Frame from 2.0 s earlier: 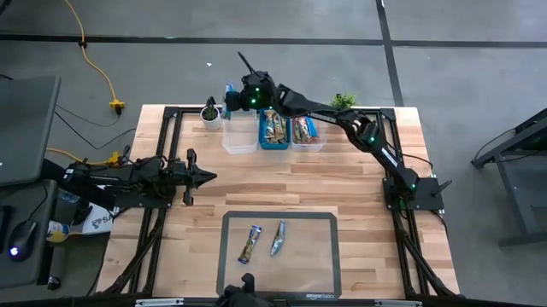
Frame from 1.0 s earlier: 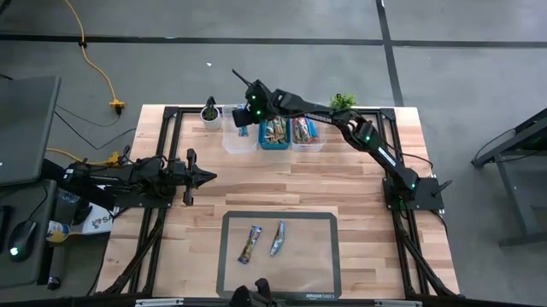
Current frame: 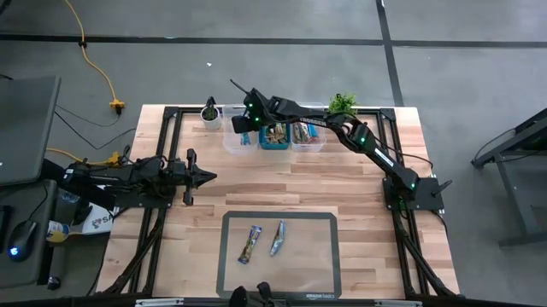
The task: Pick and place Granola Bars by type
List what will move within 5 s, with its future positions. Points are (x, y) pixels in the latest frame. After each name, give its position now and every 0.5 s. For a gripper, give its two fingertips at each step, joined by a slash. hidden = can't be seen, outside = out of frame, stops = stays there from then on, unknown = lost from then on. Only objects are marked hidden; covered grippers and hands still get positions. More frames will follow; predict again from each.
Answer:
right gripper: (242, 128)/(247, 128) (240, 127)/(249, 127) (238, 126)/(247, 126) (233, 126)/(240, 127) (228, 127)/(233, 129) (233, 142)/(237, 144) (253, 176)/(258, 178) (267, 208)/(274, 211) (257, 231)/(269, 234) (258, 239)/(272, 242) (267, 234)/(282, 237)

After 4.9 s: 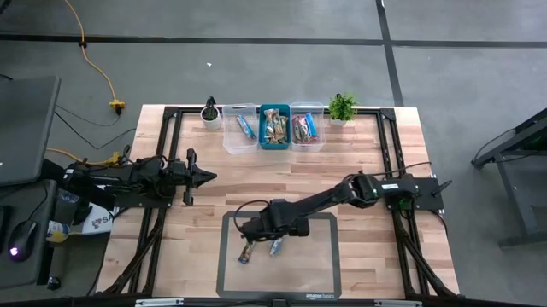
light blue and silver granola bar: (278, 238) (278, 238) (278, 238) (278, 238) (277, 238) (274, 241) (268, 239) (251, 228) (230, 213) (209, 198) (195, 170)
right gripper: (267, 235)/(281, 237) (270, 234)/(284, 236) (272, 235)/(284, 237) (275, 235)/(281, 237) (275, 235)/(280, 237) (273, 237)/(278, 239) (265, 235)/(271, 237) (248, 224)/(253, 225) (227, 207)/(230, 209) (205, 190)/(207, 193) (192, 159)/(193, 163)

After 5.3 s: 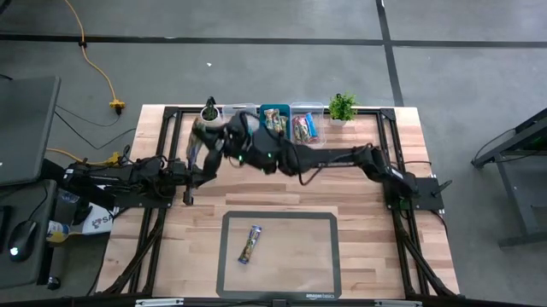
light blue and silver granola bar: (194, 143) (215, 115) (233, 96) (240, 113) (244, 121) (248, 127) (246, 129) (244, 130) (243, 129) (241, 128) (236, 136)
right gripper: (192, 129)/(194, 132) (212, 107)/(216, 109) (230, 93)/(235, 94) (238, 109)/(244, 110) (242, 117)/(247, 118) (245, 123)/(250, 123) (243, 125)/(249, 125) (240, 125)/(248, 125) (237, 122)/(247, 124) (232, 119)/(241, 125) (224, 116)/(230, 121)

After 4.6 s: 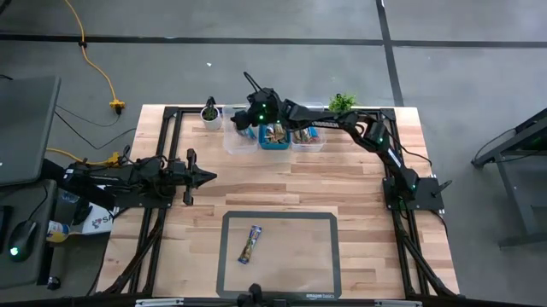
light blue and silver granola bar: (241, 129) (234, 137) stops
right gripper: (231, 119)/(239, 125) (222, 116)/(228, 119) (218, 110)/(222, 115) (217, 120)/(218, 128) (216, 176)/(217, 180) (223, 205)/(224, 207) (220, 226)/(223, 229) (214, 230)/(217, 233) (218, 236)/(225, 239) (233, 247)/(245, 250) (239, 242)/(254, 246)

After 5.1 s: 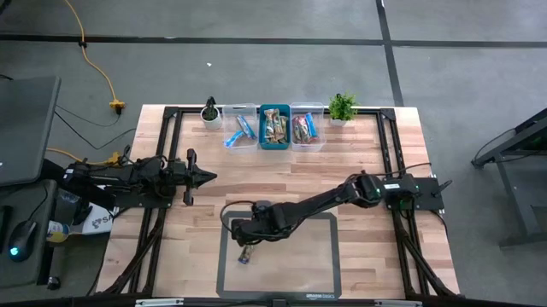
brown granola bar with dark blue ends: (250, 244) (250, 244) (250, 244) (249, 244) (243, 237) (236, 228) (228, 215) (212, 185) (196, 154) (205, 124) (232, 94)
right gripper: (240, 240)/(255, 244) (242, 242)/(256, 245) (245, 242)/(254, 245) (247, 242)/(252, 244) (241, 235)/(246, 237) (234, 226)/(239, 227) (225, 212)/(230, 213) (211, 178)/(215, 180) (197, 144)/(200, 147) (205, 115)/(209, 118) (229, 90)/(234, 92)

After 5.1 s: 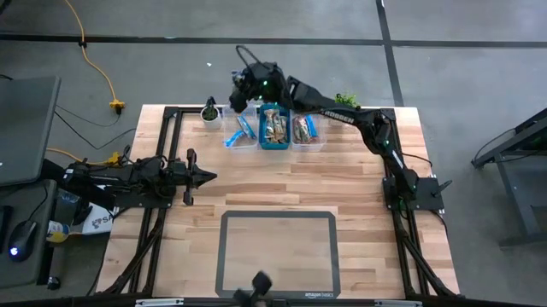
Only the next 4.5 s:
brown granola bar with dark blue ends: (237, 88) (240, 90) (233, 115) (238, 125) (241, 128) (243, 130) stops
right gripper: (233, 85)/(238, 87) (237, 86)/(242, 88) (230, 110)/(235, 111) (236, 121)/(241, 121) (237, 123)/(245, 123) (235, 121)/(245, 122) (233, 107)/(243, 108) (231, 88)/(235, 90) (242, 101)/(243, 106) (274, 111)/(274, 114)

